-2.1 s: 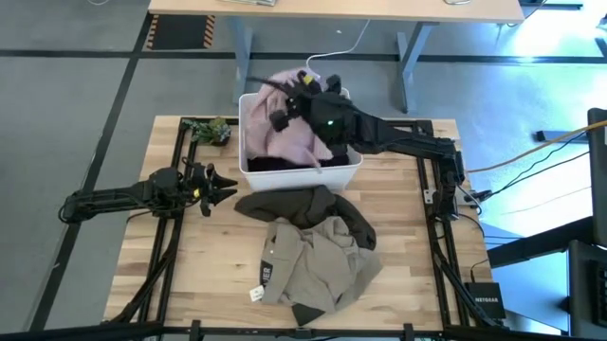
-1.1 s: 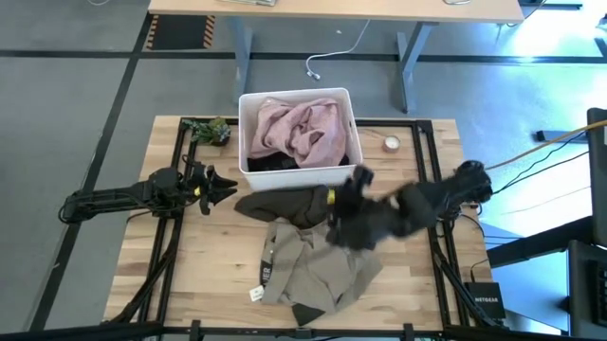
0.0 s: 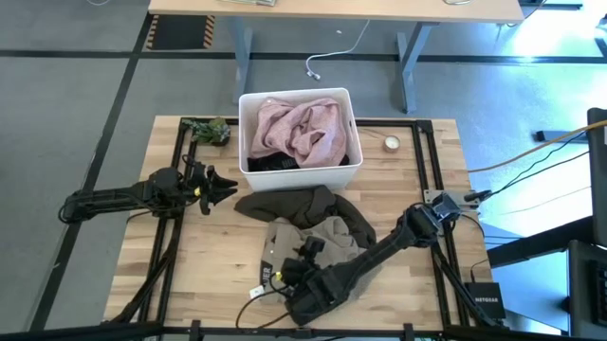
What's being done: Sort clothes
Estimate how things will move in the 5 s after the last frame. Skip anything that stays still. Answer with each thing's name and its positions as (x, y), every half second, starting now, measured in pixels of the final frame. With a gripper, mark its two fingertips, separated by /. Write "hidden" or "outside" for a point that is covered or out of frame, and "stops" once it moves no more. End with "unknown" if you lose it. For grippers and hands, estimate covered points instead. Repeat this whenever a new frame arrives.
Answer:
beige garment: (317, 264) (317, 264) (318, 262) (318, 260) (305, 238) (298, 202) (294, 164) (289, 127) stops
right gripper: (296, 250)/(283, 275) (302, 250)/(287, 272) (297, 243)/(293, 248) (295, 249)/(291, 254) (295, 207)/(291, 212) (299, 170)/(290, 179) (305, 138)/(289, 151) (310, 105)/(287, 123) (322, 154)/(301, 178) (328, 217)/(313, 244) (325, 235)/(311, 261)

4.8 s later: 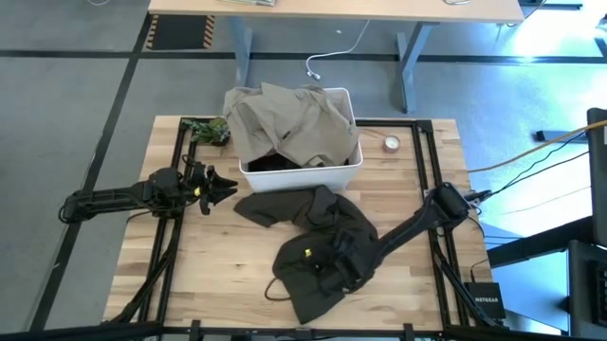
dark olive garment: (314, 242) (308, 242) (308, 242) (308, 242) (308, 242) (308, 241) (306, 241) (298, 243) (289, 242) (277, 231) (282, 195)
right gripper: (327, 238)/(312, 263) (322, 232)/(309, 258) (322, 234)/(311, 258) (322, 235)/(310, 259) (322, 230)/(309, 254) (321, 215)/(308, 239) (319, 214)/(308, 234) (312, 223)/(305, 235) (302, 222)/(300, 227) (283, 181)/(280, 186) (287, 119)/(284, 124)

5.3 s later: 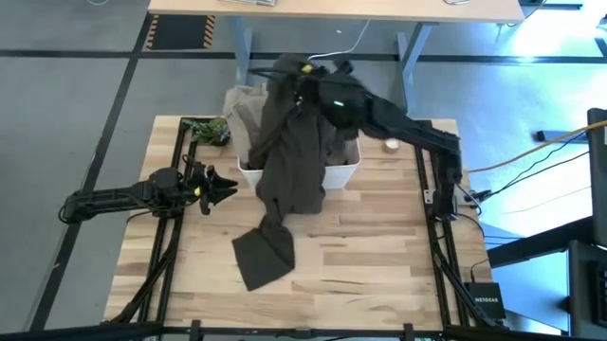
right gripper: (293, 79)/(289, 83) (304, 117)/(289, 128) (332, 156)/(314, 182) (330, 197)/(315, 221) (301, 192)/(295, 202) (309, 145)/(302, 157) (313, 173)/(297, 199) (312, 200)/(296, 226) (308, 205)/(292, 230) (304, 209)/(288, 234) (303, 210)/(287, 235)

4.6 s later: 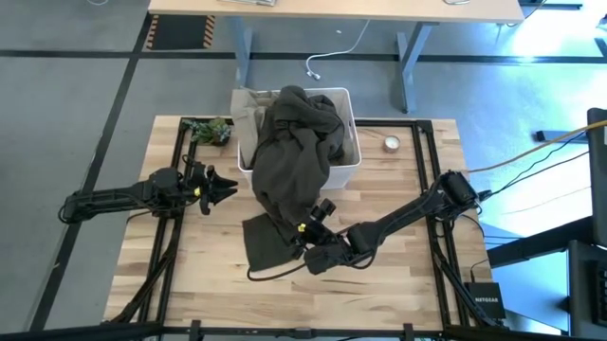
dark olive garment: (289, 171) (289, 171) (289, 171) (289, 171) (289, 171) (289, 171) (288, 170) (286, 167) (286, 158) (292, 146) (293, 147)
right gripper: (303, 210)/(287, 235) (303, 210)/(287, 235) (303, 210)/(287, 235) (302, 211)/(286, 235) (300, 214)/(285, 238) (307, 212)/(291, 234) (293, 203)/(284, 216) (281, 190)/(278, 196) (279, 151)/(275, 157) (296, 106)/(290, 114) (311, 149)/(298, 165)

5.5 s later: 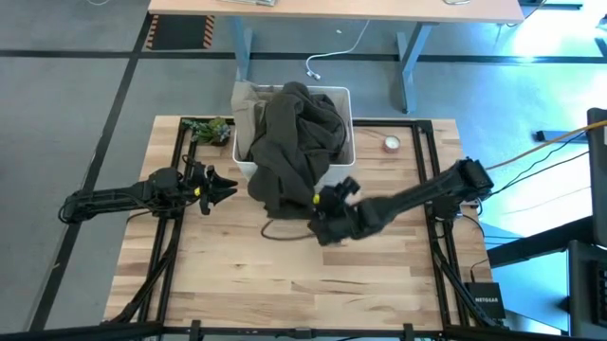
dark olive garment: (294, 148) (294, 148) (291, 145) (287, 142) (294, 131) (296, 129) (296, 129) (296, 129) (297, 125) stops
right gripper: (325, 192)/(306, 216) (311, 187)/(298, 208) (298, 167)/(291, 181) (287, 145)/(285, 151) (290, 92)/(285, 98) (303, 119)/(287, 145) (282, 185)/(273, 211) (272, 174)/(263, 190) (267, 152)/(264, 158) (270, 134)/(265, 146) (272, 142)/(266, 160)

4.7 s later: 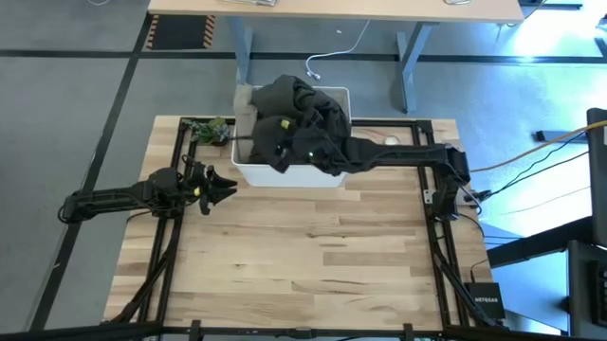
right gripper: (270, 134)/(264, 149) (273, 147)/(267, 167) (297, 154)/(297, 170) (325, 163)/(319, 178) (348, 168)/(344, 182) (365, 170)/(365, 185) (376, 171)/(376, 186) (377, 173)/(376, 189) (381, 171)/(381, 188) (377, 179)/(378, 194) (375, 183)/(376, 198)

